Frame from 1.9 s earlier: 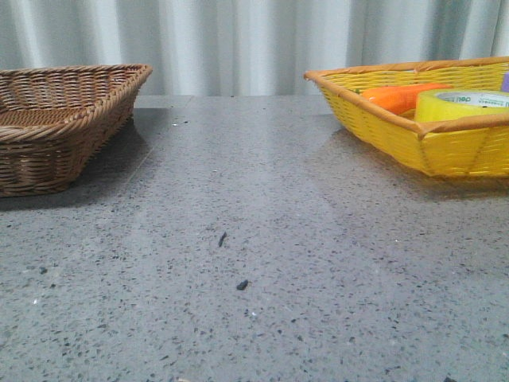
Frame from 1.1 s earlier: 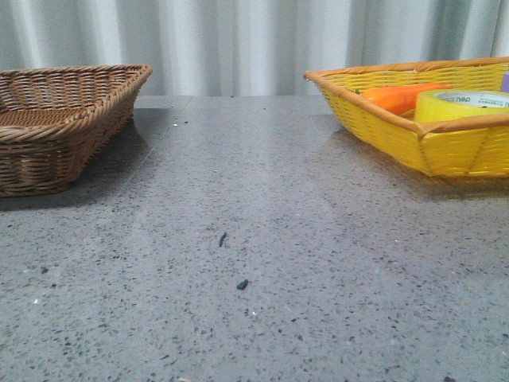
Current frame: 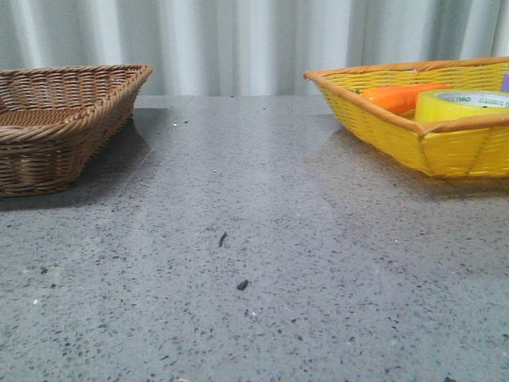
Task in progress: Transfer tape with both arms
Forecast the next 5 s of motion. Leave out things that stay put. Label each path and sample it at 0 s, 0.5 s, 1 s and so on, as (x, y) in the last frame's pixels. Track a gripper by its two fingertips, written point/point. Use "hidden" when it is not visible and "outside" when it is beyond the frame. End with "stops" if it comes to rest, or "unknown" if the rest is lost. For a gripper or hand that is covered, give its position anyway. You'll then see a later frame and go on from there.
yellow tape roll: (466, 119) (466, 119) (466, 119) (466, 119) (466, 119) (466, 119) (466, 119) (466, 119) hidden (258, 96) (245, 126)
right gripper: outside outside outside outside outside outside outside (419, 99)/(481, 104) outside (203, 91)/(223, 86) (182, 38)/(233, 45)

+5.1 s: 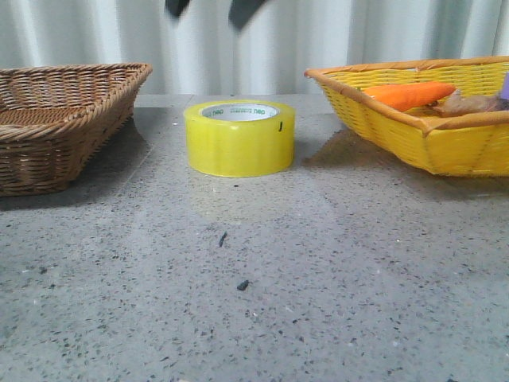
yellow tape roll: (239, 138) (239, 138) (239, 138) (239, 138) hidden hidden hidden (12, 116) stops
left gripper: outside outside outside (192, 91)/(233, 91) outside outside outside (0, 107)/(0, 104) (0, 38)/(28, 37) outside outside

